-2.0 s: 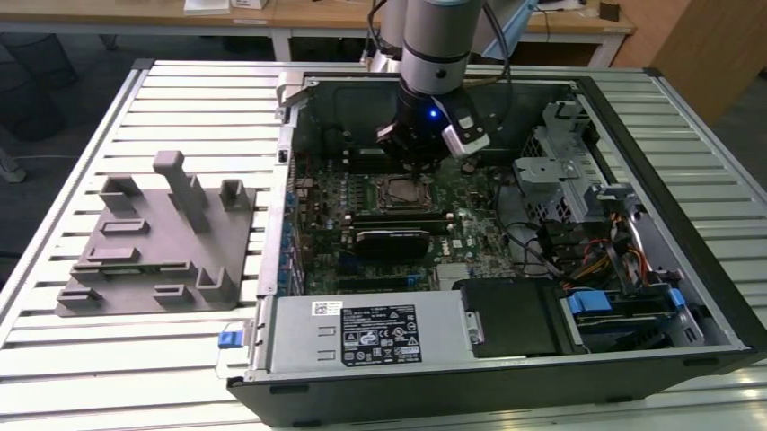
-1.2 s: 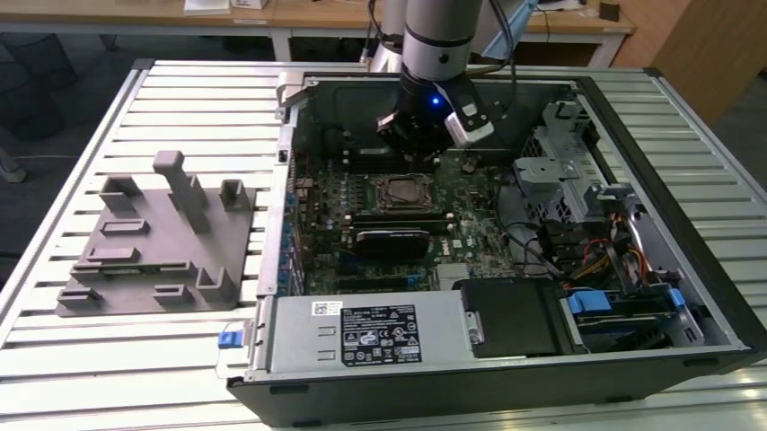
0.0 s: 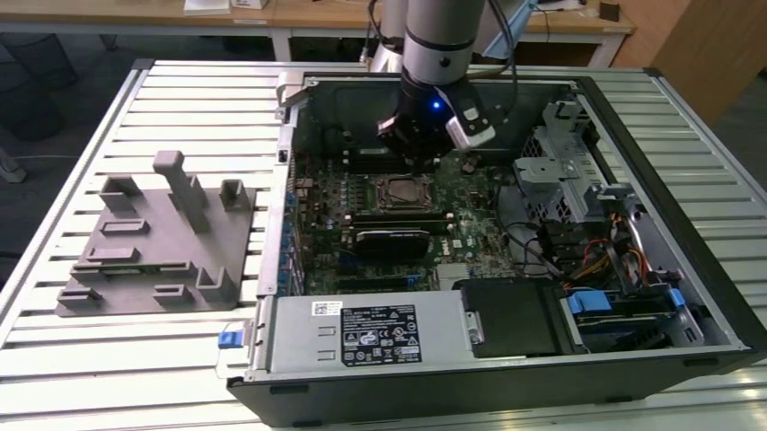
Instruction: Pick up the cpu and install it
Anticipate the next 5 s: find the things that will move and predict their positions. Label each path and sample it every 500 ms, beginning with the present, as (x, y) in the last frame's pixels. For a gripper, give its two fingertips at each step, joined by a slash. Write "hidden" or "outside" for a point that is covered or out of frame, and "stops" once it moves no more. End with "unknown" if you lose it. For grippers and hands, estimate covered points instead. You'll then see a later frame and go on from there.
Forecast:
gripper: (415, 177)/(415, 177) (415, 179)/(415, 179) (416, 182)/(415, 182) (416, 178)/(416, 178) (417, 180)/(416, 180) (417, 184)/(417, 184) (418, 186)/(417, 186) (418, 190)/(418, 190) (418, 194)/(418, 194) stops

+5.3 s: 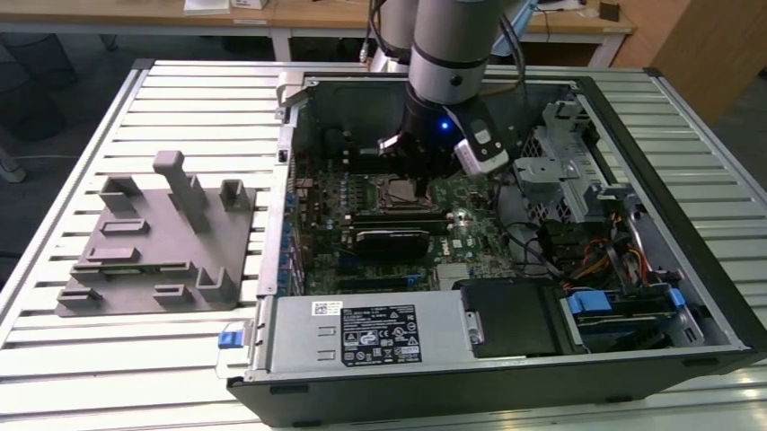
gripper: (418, 197)/(418, 197) (418, 198)/(418, 198) (418, 199)/(417, 199) (418, 202)/(418, 202) (416, 203)/(415, 203) (407, 204)/(407, 204) (399, 205)/(399, 205) (396, 207)/(395, 207) stops

